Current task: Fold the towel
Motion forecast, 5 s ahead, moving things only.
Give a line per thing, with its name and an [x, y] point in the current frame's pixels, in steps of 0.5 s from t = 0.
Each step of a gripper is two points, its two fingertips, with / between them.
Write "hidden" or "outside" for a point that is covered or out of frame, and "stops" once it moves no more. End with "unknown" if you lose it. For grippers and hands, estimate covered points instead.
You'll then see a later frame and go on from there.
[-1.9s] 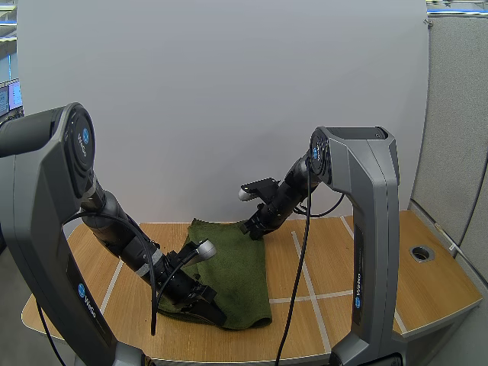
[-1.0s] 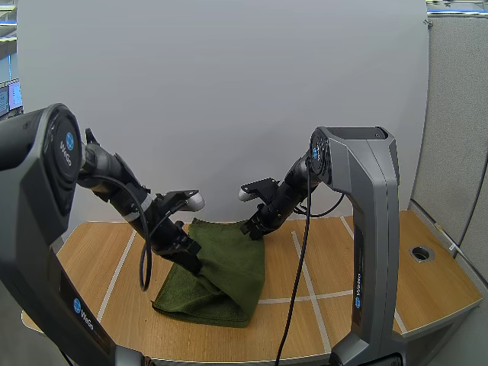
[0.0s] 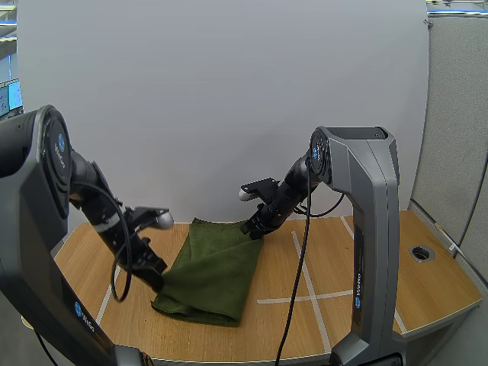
robot's left gripper: [159, 284]/[159, 284] [159, 297]/[159, 297] [149, 290]/[167, 300] [165, 243]/[180, 248] [181, 248]/[193, 247] [193, 253]/[204, 253] [186, 253]/[197, 254] [192, 254]/[204, 254] [199, 254]/[208, 253] [200, 242]/[201, 242] [190, 244]/[190, 244]

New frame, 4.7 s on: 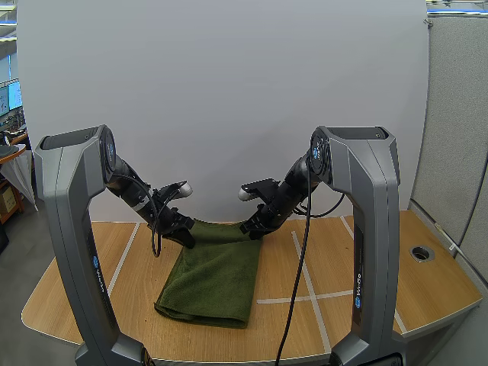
green towel: [213, 275] [210, 275] [207, 274] [208, 274] [209, 274] [209, 274] [209, 274] [209, 274] [211, 274] [213, 274] [219, 266]
robot's left gripper: [194, 244]/[194, 244] [190, 242]/[190, 242] [189, 238]/[189, 238] [185, 239]/[190, 239] [174, 212]/[189, 214] [193, 254]/[193, 254] [213, 288]/[213, 288] [218, 296]/[218, 296] [205, 311]/[205, 311] [188, 313]/[188, 313] [161, 287]/[161, 287]
robot's right gripper: [254, 238]/[254, 238] [253, 238]/[253, 238] [253, 239]/[253, 239] [253, 239]/[253, 239] [253, 213]/[253, 213] [255, 203]/[255, 203] [246, 216]/[246, 216] [235, 224]/[235, 224] [247, 229]/[247, 229] [267, 236]/[267, 236] [284, 247]/[284, 247]

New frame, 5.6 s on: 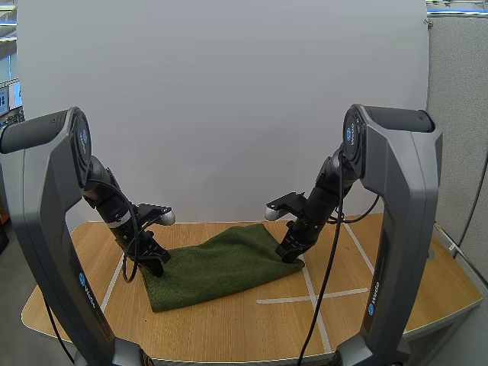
robot's left gripper: [160, 272]/[160, 272] [163, 270]/[163, 270] [164, 258]/[164, 258] [170, 237]/[170, 237] [172, 238]/[172, 238] [171, 249]/[171, 249] [169, 250]/[169, 250] [166, 243]/[166, 243] [168, 251]/[168, 251] [168, 229]/[168, 229] [170, 240]/[170, 240]
robot's right gripper: [287, 263]/[287, 263] [289, 275]/[289, 275] [285, 270]/[285, 270] [260, 229]/[260, 229] [243, 237]/[243, 237] [258, 239]/[258, 239] [259, 233]/[259, 233] [275, 228]/[275, 228] [277, 242]/[277, 242] [289, 225]/[289, 225] [296, 230]/[301, 229]

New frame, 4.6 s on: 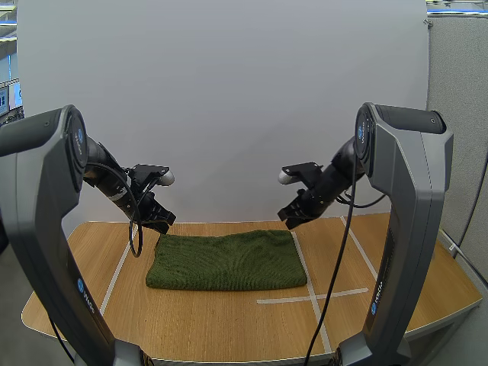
robot's left gripper: [168, 230]/[168, 230] [170, 242]/[170, 242] [169, 256]/[169, 256] [168, 265]/[168, 265] [168, 265]/[168, 265] [168, 265]/[168, 265] [169, 271]/[169, 271] [170, 271]/[170, 271] [170, 271]/[170, 271] [173, 270]/[173, 270] [174, 266]/[174, 266]
robot's right gripper: [293, 227]/[293, 227] [294, 232]/[303, 231] [284, 250]/[306, 249] [280, 256]/[300, 256] [278, 254]/[298, 255] [260, 257]/[279, 258] [260, 257]/[279, 258] [255, 256]/[273, 257] [245, 257]/[256, 257] [250, 257]/[252, 257] [279, 257]/[280, 256]

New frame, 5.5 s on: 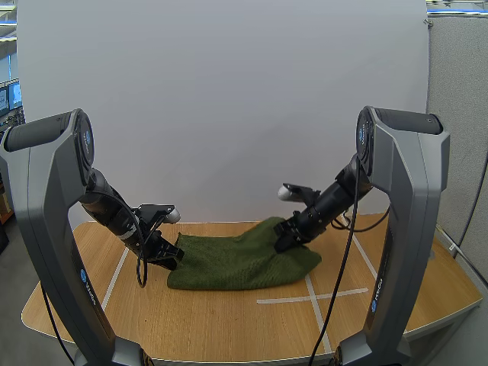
green towel: [244, 258] [239, 254] [235, 249] [224, 250] [215, 249] [206, 250] stops
robot's right gripper: [277, 252]/[279, 252] [263, 232]/[264, 232] [263, 232]/[264, 232] [245, 231]/[247, 231] [226, 229]/[227, 228] [213, 230]/[214, 229] [201, 237]/[203, 236] [191, 237]/[212, 234] [229, 205]/[250, 201] [269, 215]/[280, 213] [247, 218]/[259, 216]

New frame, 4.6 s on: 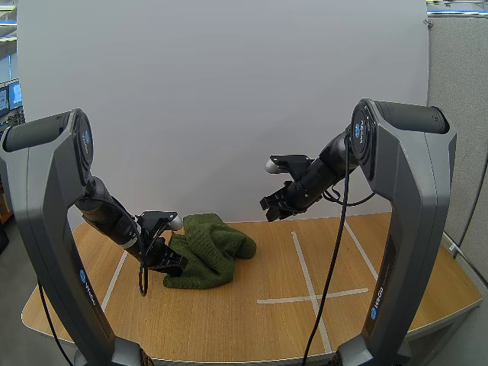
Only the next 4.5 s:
green towel: [207, 252] [205, 252] [193, 255] [190, 256] [187, 257] [185, 257] [184, 257] [183, 258] [179, 257] [179, 256]
robot's left gripper: [179, 274]/[179, 274] [175, 276]/[175, 276] [161, 278]/[161, 278] [155, 278]/[155, 278] [152, 279]/[152, 279] [149, 280]/[149, 280] stops
robot's right gripper: [269, 217]/[280, 215] [229, 221]/[241, 219] [208, 222]/[218, 220] [204, 221]/[204, 221] [210, 240]/[210, 240] [234, 234]/[234, 234] [223, 239]/[239, 237] [232, 273]/[243, 263] [213, 262]/[223, 245] [218, 240]/[228, 220]

